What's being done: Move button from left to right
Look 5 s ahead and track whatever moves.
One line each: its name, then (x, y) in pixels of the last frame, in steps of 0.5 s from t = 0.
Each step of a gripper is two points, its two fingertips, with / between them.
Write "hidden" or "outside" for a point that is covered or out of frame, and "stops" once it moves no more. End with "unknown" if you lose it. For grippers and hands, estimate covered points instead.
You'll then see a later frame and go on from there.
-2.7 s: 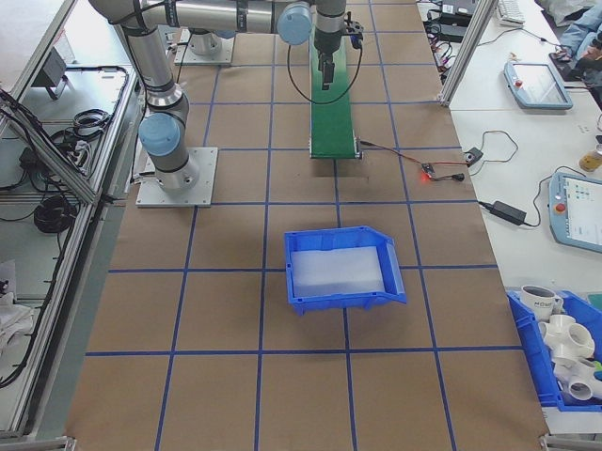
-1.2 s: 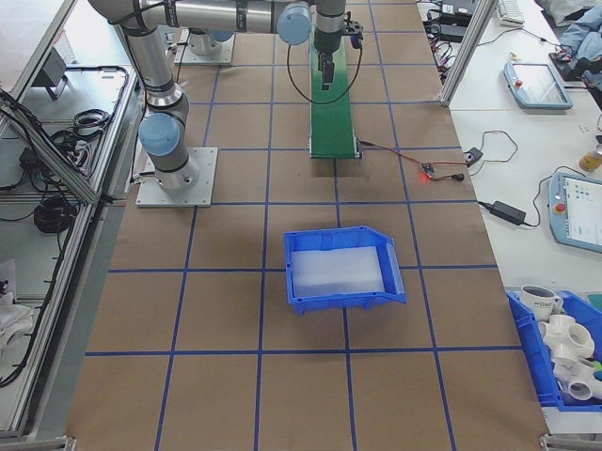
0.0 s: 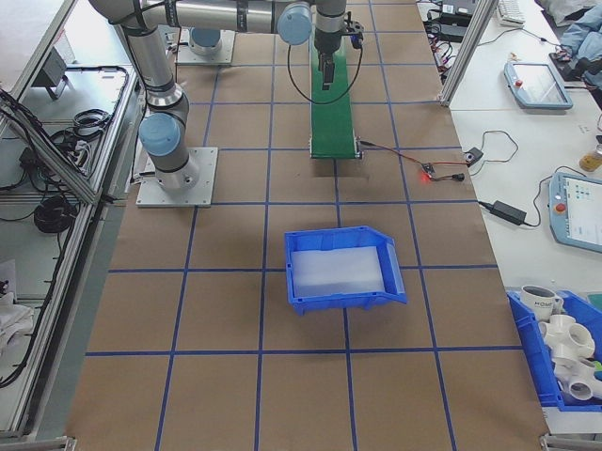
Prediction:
robot gripper: (325, 90)/(325, 85) (325, 90)/(325, 85) (325, 90)/(325, 85) (326, 91)/(326, 86) (328, 94)/(328, 88) (332, 100)/(332, 94) (335, 106)/(335, 101) (339, 111)/(339, 107) (339, 110)/(339, 106) (338, 112)/(337, 107) (336, 114)/(335, 109)

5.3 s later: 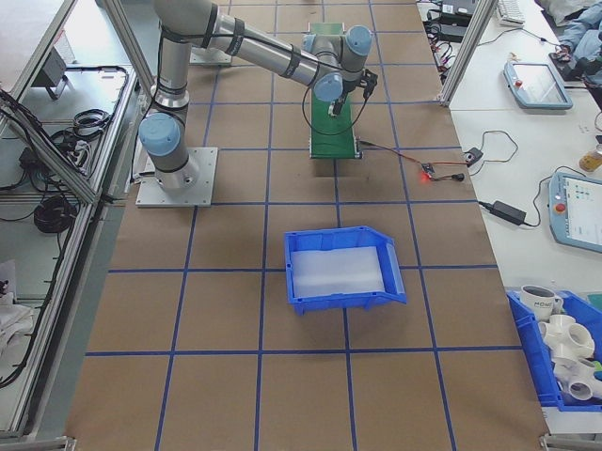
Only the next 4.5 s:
green push button: (333, 111) (340, 120) (348, 130) (349, 161) (345, 208) (341, 255) (337, 270) stops
robot gripper: (335, 116)/(334, 110) (343, 126)/(342, 120) (350, 137)/(349, 131) (352, 169)/(350, 162) (350, 217)/(346, 209) (347, 265)/(342, 257) (345, 280)/(339, 271) (344, 241)/(338, 232) (342, 197)/(337, 188) (340, 162)/(336, 153)

